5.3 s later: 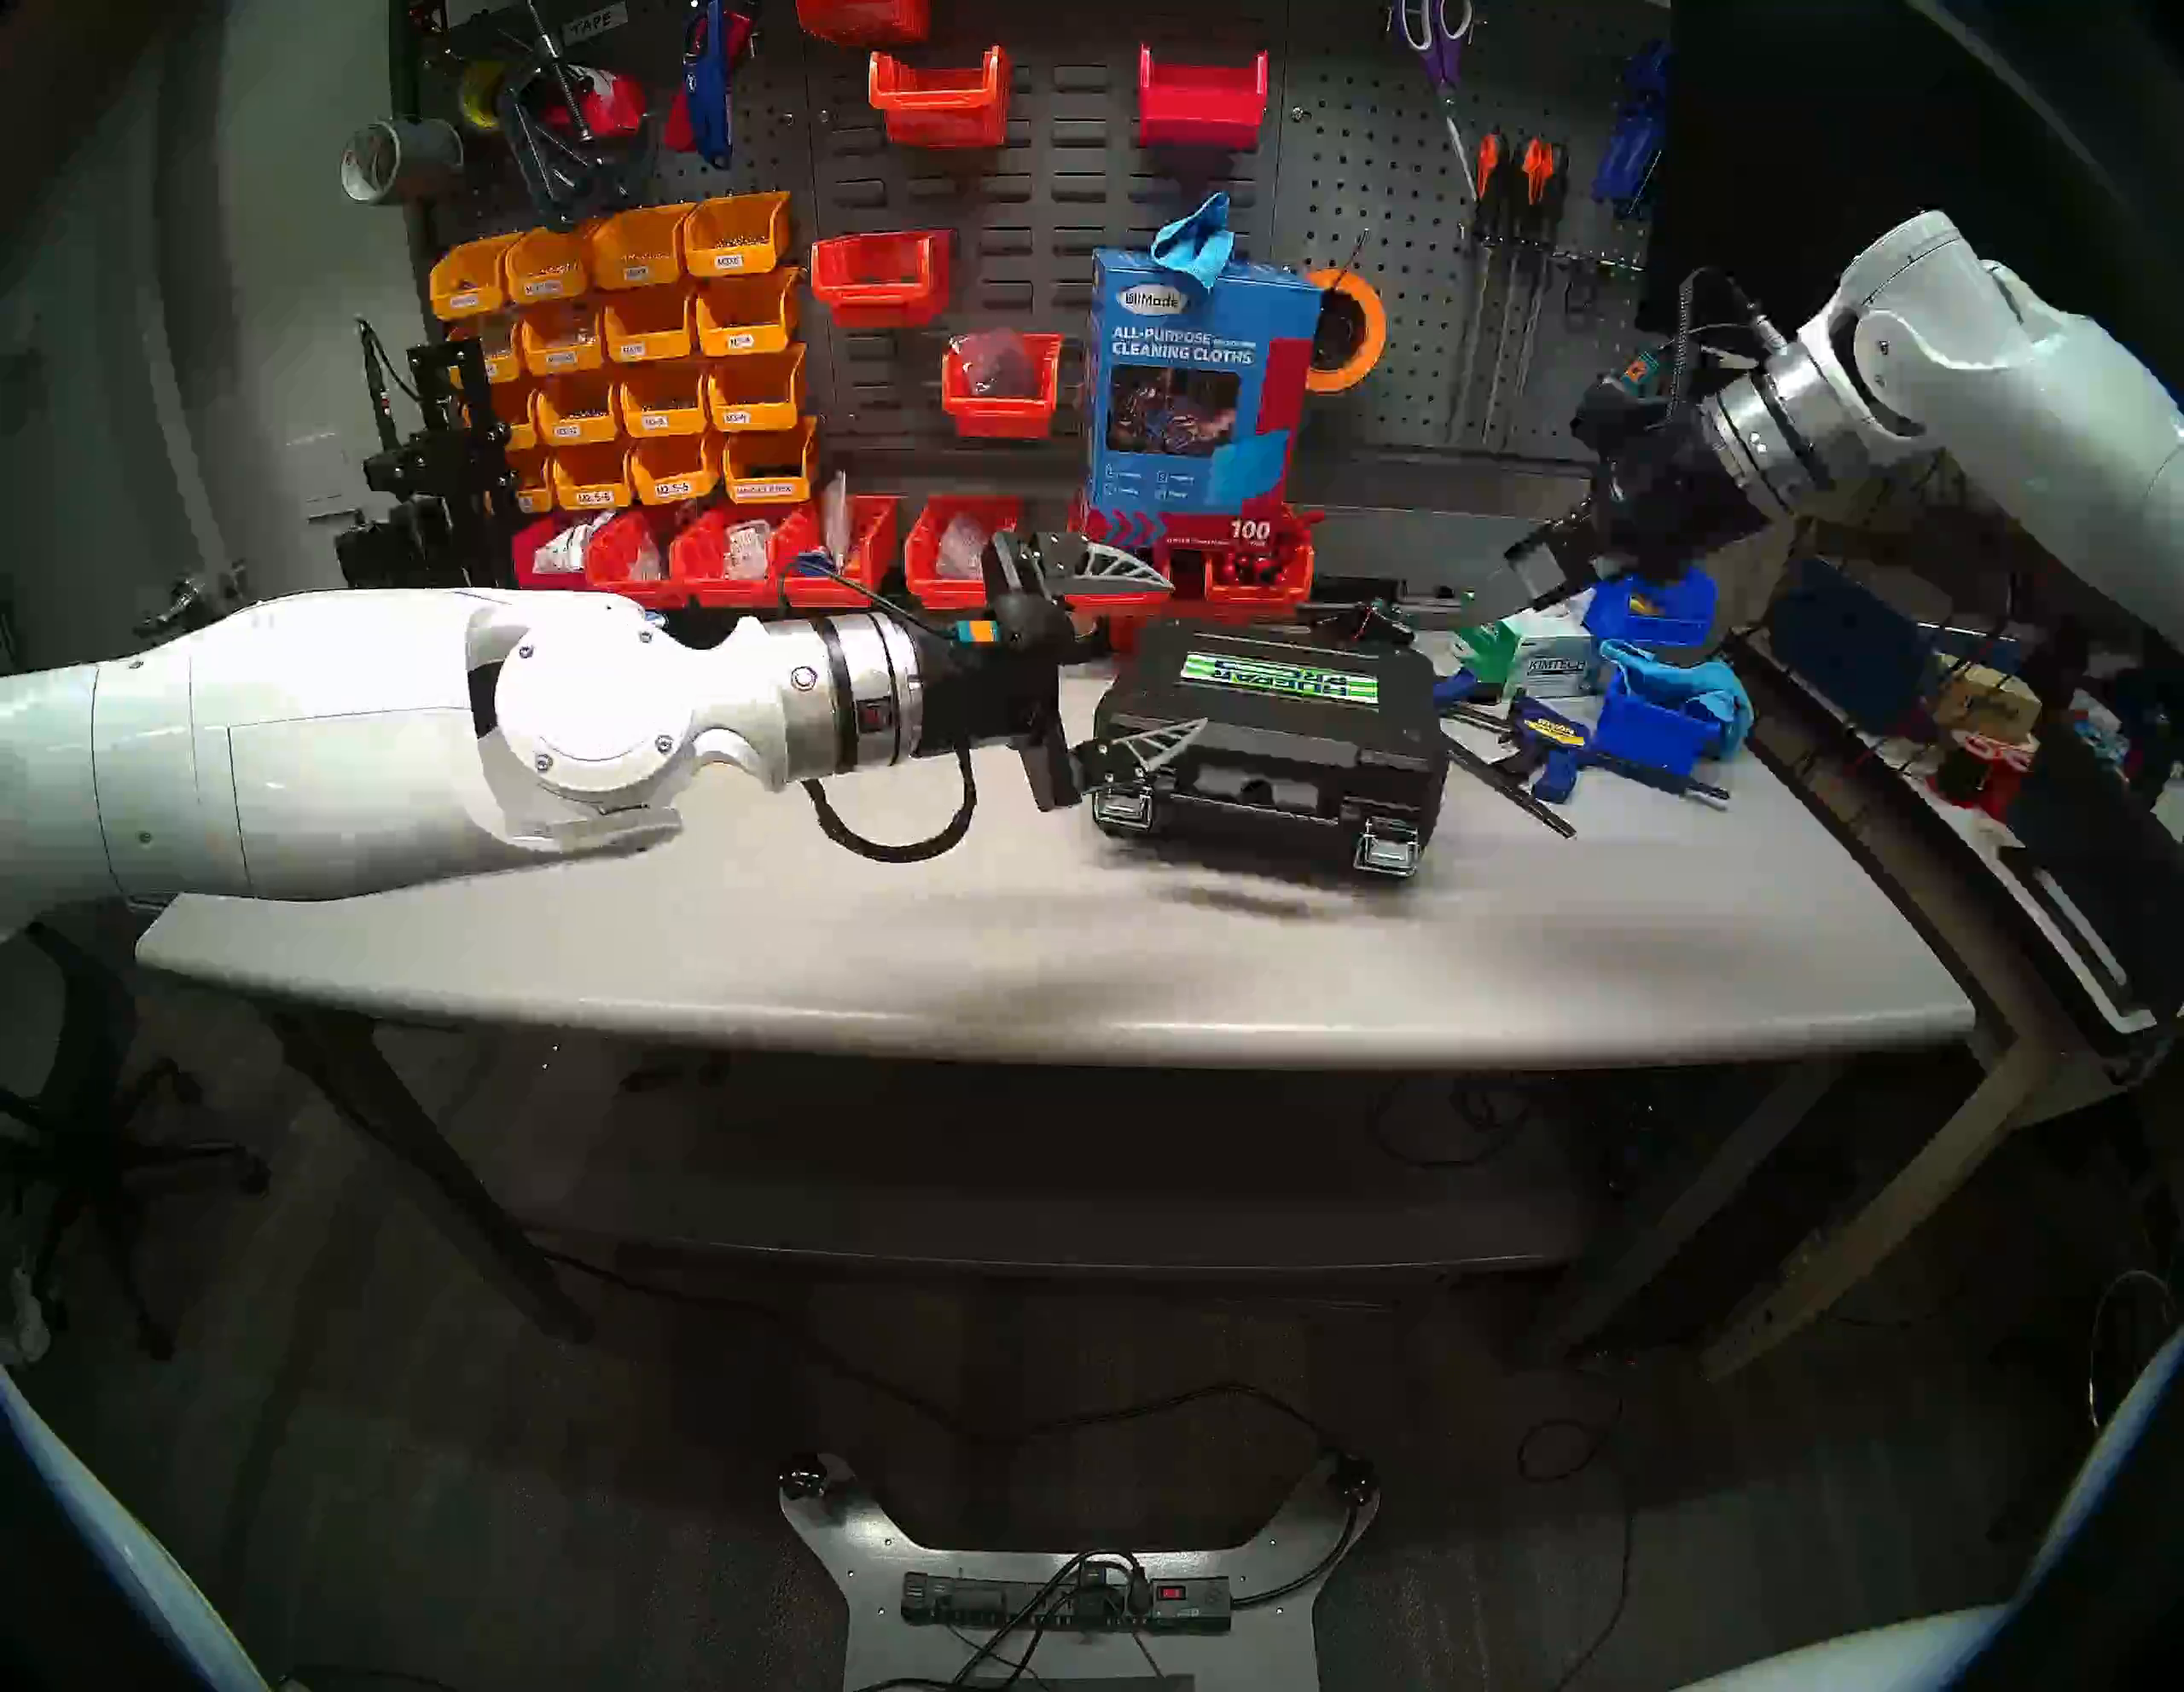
robot's left gripper: [1113, 582]/[1144, 715] [1200, 711]/[1200, 852] [1184, 787]/[1178, 913] [1180, 803]/[1176, 922] [1176, 794]/[1174, 909] [1168, 745]/[1173, 857] [1186, 728]/[1191, 839] [1197, 750]/[1201, 825] [1194, 774]/[1196, 813] [1197, 778]/[1198, 792] [1218, 690]/[1220, 703]
robot's right gripper: [1570, 578]/[1523, 591] [1566, 585]/[1520, 593] [1566, 589]/[1519, 596] [1571, 585]/[1524, 591] [1615, 525]/[1564, 528] [1653, 513]/[1599, 519] [1714, 508]/[1660, 509] [1765, 518]/[1710, 515] [1759, 545]/[1708, 542] [1756, 565]/[1706, 560] [1750, 569]/[1701, 562]

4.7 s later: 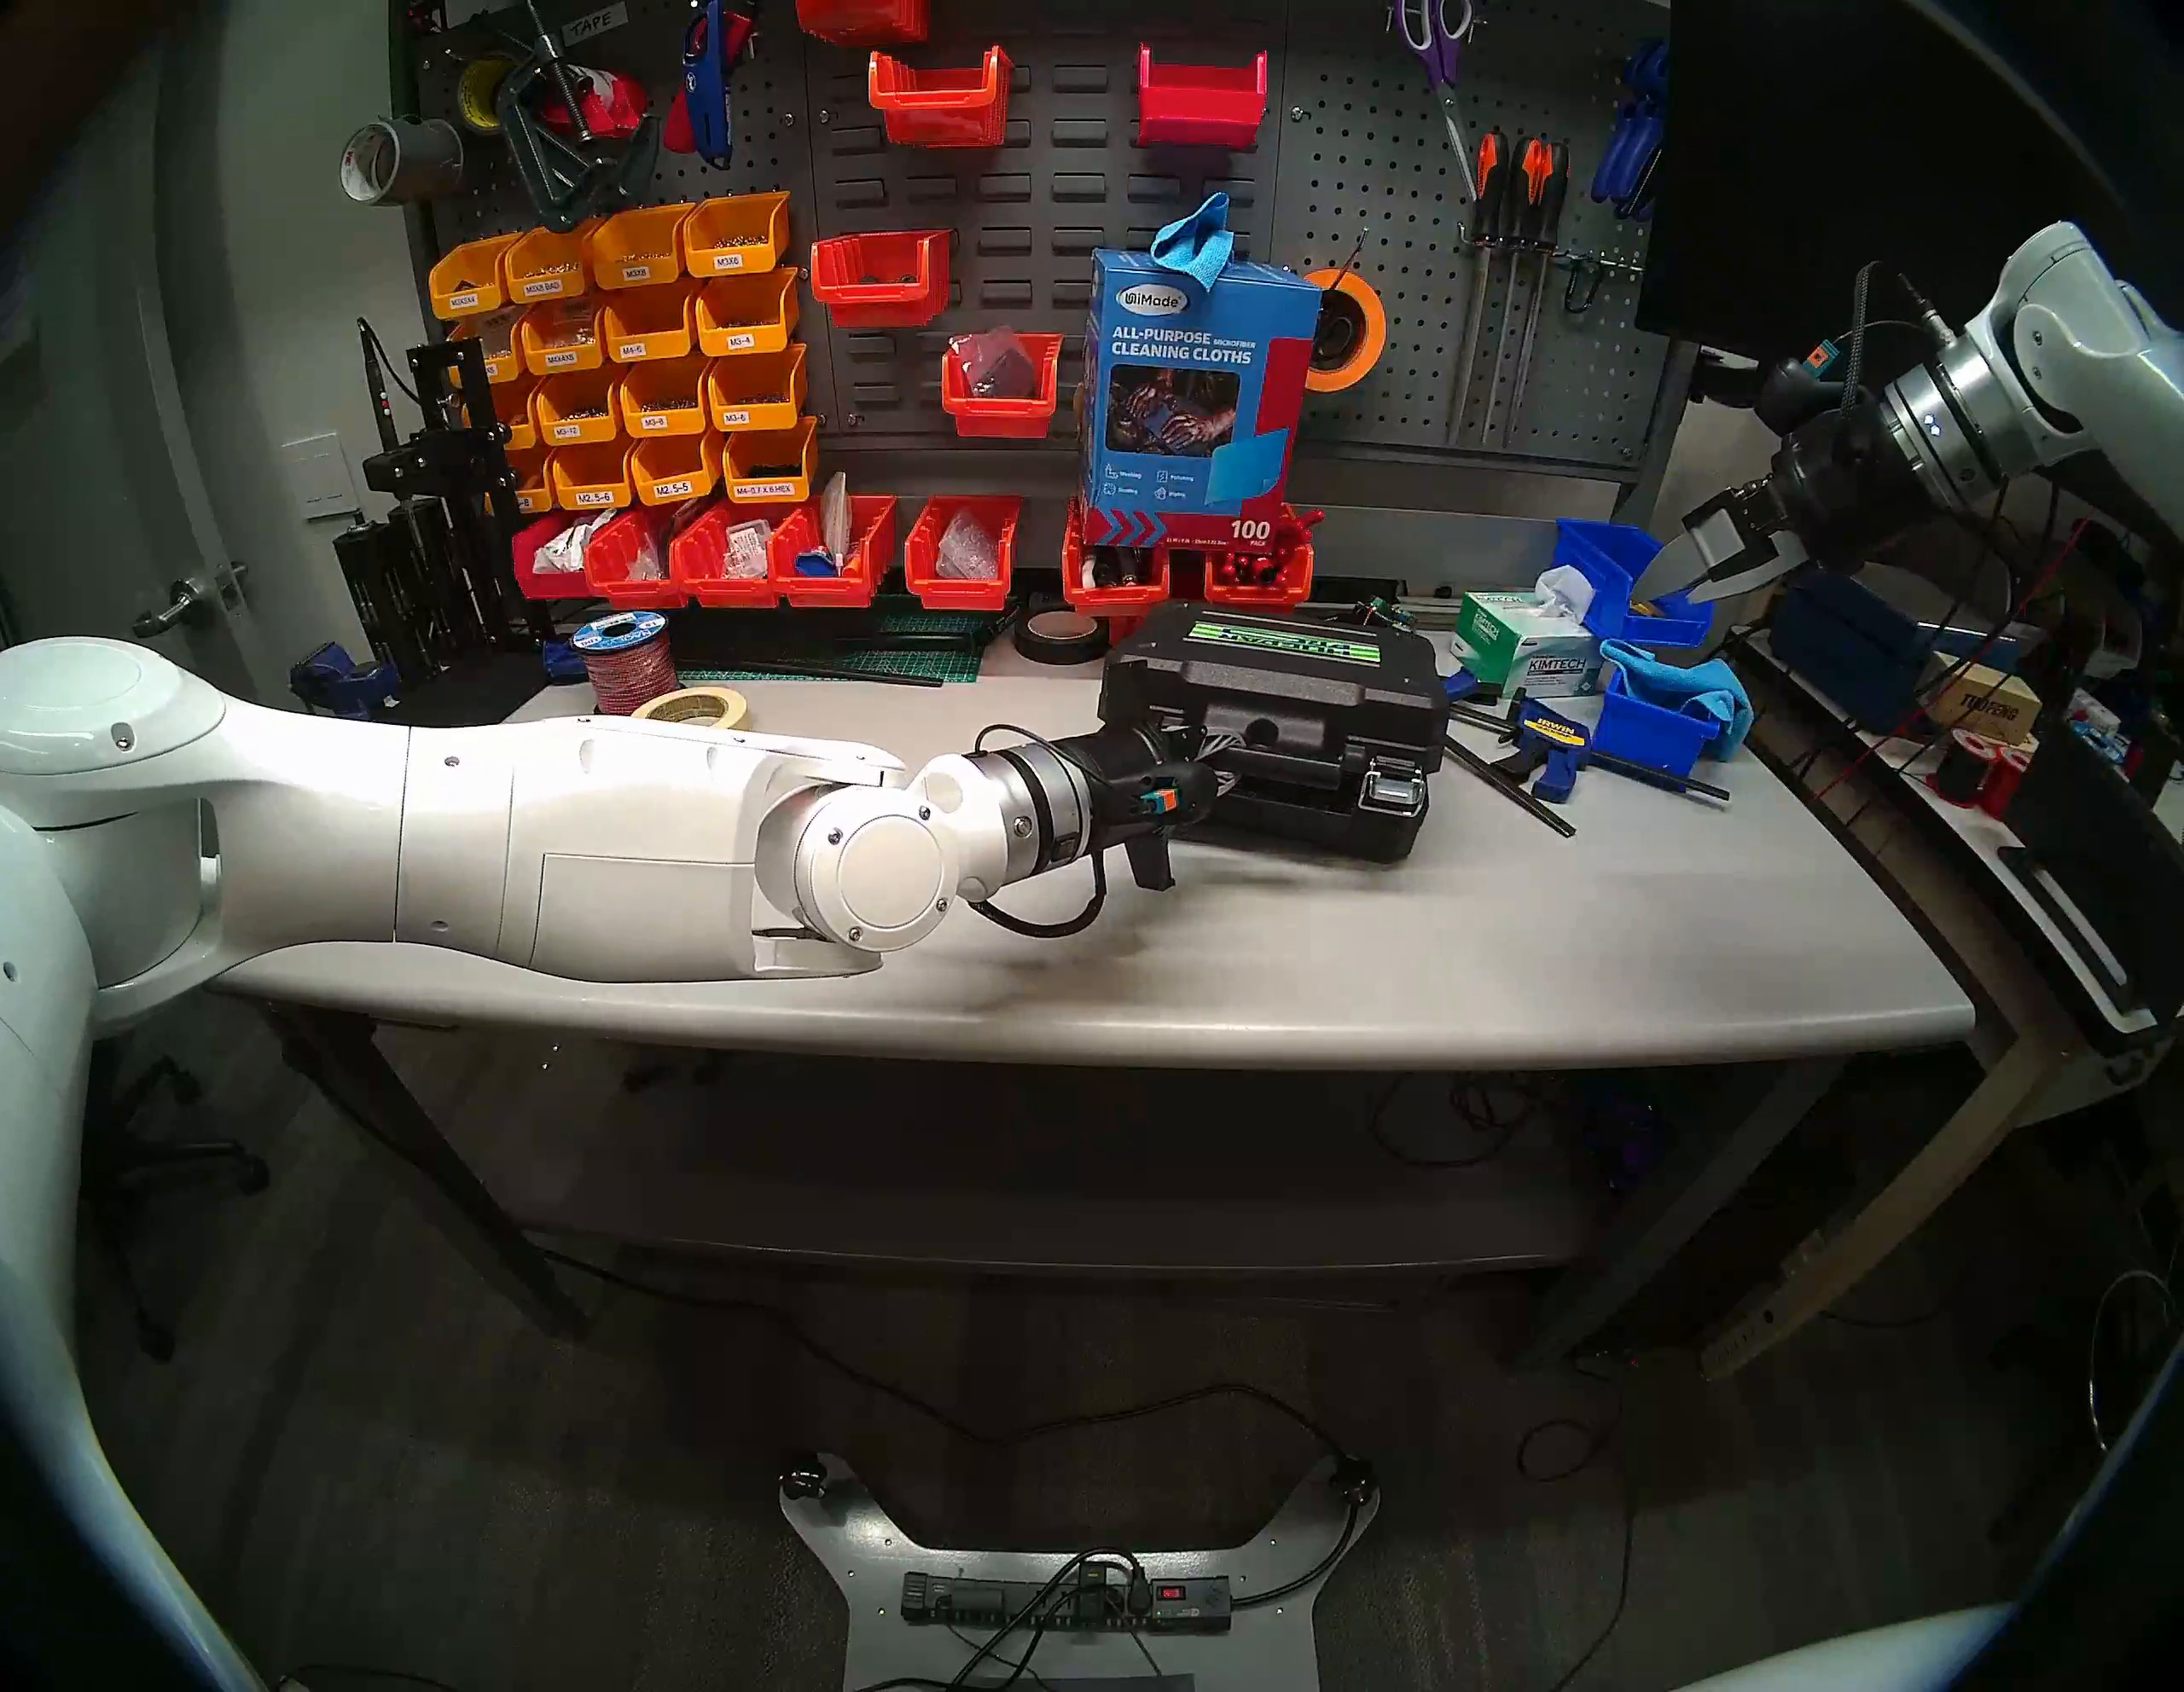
black tool box: [1270, 730] [1273, 716] [1225, 686] [1157, 710] [1097, 731] [1030, 753] [977, 769] [966, 779] [967, 801] [988, 832] [1011, 851]
robot's left gripper: [1209, 747]/[1211, 761] [1218, 650]/[1220, 664] [1158, 474]/[1162, 488] [1052, 361]/[1058, 373] [975, 376]/[982, 387] [851, 471]/[858, 478] [763, 529]/[768, 532] [760, 575]/[765, 578] [760, 582]/[765, 586] [819, 629]/[823, 633] [814, 634]/[818, 638]

